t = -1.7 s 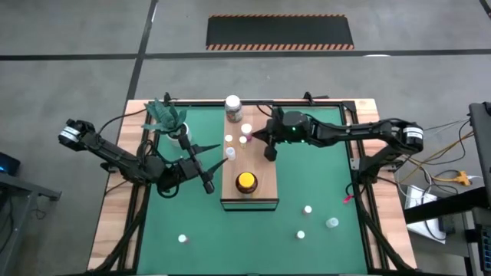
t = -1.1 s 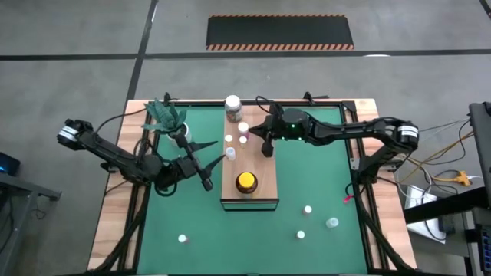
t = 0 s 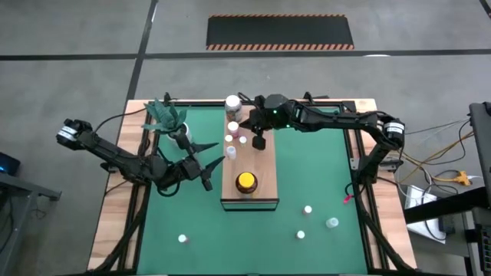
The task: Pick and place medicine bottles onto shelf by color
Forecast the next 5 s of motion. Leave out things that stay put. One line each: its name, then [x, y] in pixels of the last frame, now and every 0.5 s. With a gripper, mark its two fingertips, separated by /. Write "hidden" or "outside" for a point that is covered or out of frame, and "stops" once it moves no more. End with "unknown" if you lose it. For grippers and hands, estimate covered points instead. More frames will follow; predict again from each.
robot's left gripper: [218, 144]/[224, 155] [220, 128]/[226, 139] [225, 119]/[227, 125] [232, 120]/[232, 121] [230, 120]/[230, 120] [223, 130]/[223, 130] [224, 140]/[224, 140] [233, 148]/[233, 148] [232, 153]/[232, 153] [235, 140]/[235, 140] [236, 146]/[236, 146]
robot's right gripper: [240, 124]/[240, 124] [247, 120]/[247, 120] [253, 121]/[253, 121] [255, 119]/[255, 119] [256, 118]/[256, 118] [260, 122]/[260, 122] [262, 120]/[262, 120] [263, 124]/[263, 124] stops

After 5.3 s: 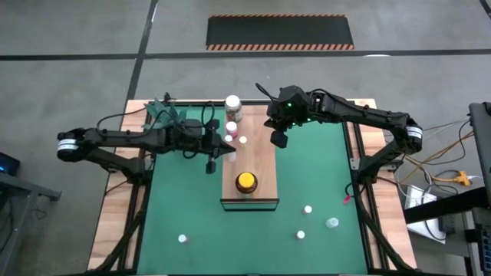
brown bottle with yellow cap: [246, 182] [246, 182] [246, 182] [246, 182] [240, 182] [234, 182] [229, 182] stops
robot's left gripper: [235, 150]/[235, 150] [232, 151]/[232, 151] [230, 152]/[230, 152] [227, 169]/[227, 169] [226, 168]/[226, 168] [225, 166]/[225, 166] [223, 163]/[223, 163] [224, 163]/[224, 163] [217, 160]/[217, 160] [212, 158]/[212, 158] [212, 157]/[212, 157]
robot's right gripper: [264, 124]/[264, 124] [265, 125]/[265, 125] [262, 139]/[262, 139] [263, 172]/[263, 172] [252, 180]/[252, 180] [243, 182]/[243, 182] [263, 181]/[263, 181] [297, 205]/[297, 205] [311, 215]/[313, 211] [309, 215]/[318, 205] [303, 212]/[311, 204]

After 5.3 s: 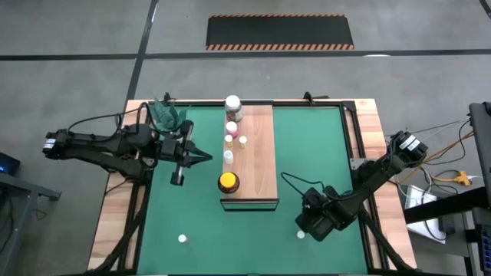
robot's left gripper: [212, 157]/[212, 157] [211, 156]/[211, 156] [201, 143]/[201, 143] [205, 144]/[205, 144] [208, 141]/[208, 141] stops
robot's right gripper: [304, 210]/[308, 206] [304, 209]/[308, 205] [294, 178]/[297, 174] [276, 143]/[277, 139] [263, 136]/[263, 131] [254, 141]/[254, 137] [254, 142]/[254, 137] [255, 141]/[255, 136] [255, 143]/[255, 134] [258, 132]/[258, 126] [260, 133]/[260, 133]

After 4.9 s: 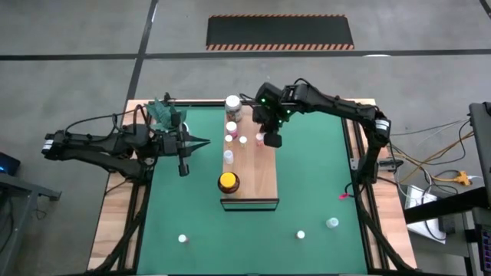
robot's left gripper: [210, 141]/[210, 141] [211, 141]/[211, 141] [211, 141]/[211, 141] [211, 141]/[211, 141] [211, 142]/[211, 142] [211, 142]/[211, 142] [211, 142]/[211, 142] [210, 142]/[210, 142] [197, 175]/[197, 175] [176, 222]/[176, 222] [178, 237]/[179, 237]
robot's right gripper: [260, 132]/[260, 132] [259, 137]/[259, 137] [261, 132]/[261, 132] [260, 151]/[260, 151] [257, 151]/[257, 151] [257, 148]/[257, 148] [257, 147]/[257, 147] [257, 152]/[257, 152] [262, 169]/[262, 169] [266, 174]/[266, 174] [266, 174]/[266, 174]

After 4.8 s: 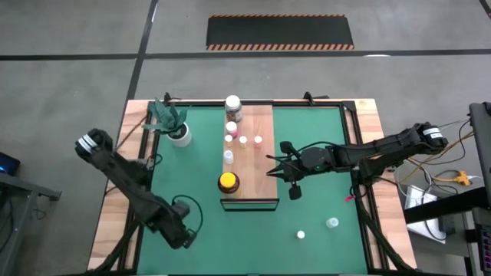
robot's left gripper: [178, 234]/[178, 234] [175, 235]/[181, 240] [177, 234]/[186, 244] [180, 237]/[184, 240] [184, 239]/[187, 245] [188, 227]/[192, 232] [190, 223]/[193, 228] [190, 222]/[196, 230] [191, 225]/[195, 233] [191, 226]/[191, 226] [192, 227]/[192, 227]

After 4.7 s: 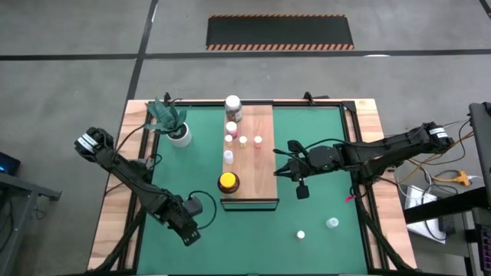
robot's left gripper: [192, 226]/[192, 226] [190, 228]/[191, 231] [188, 224]/[190, 237] [197, 225]/[198, 235] [197, 230]/[198, 234] [203, 231]/[203, 236] [201, 230]/[202, 236] [200, 229]/[201, 237] [198, 230]/[198, 242] [197, 225]/[197, 233] [197, 227]/[197, 230]
robot's right gripper: [273, 174]/[273, 174] [273, 174]/[273, 174] [273, 174]/[273, 174] [273, 174]/[273, 174] [273, 174]/[273, 174] [277, 184]/[277, 184] stops

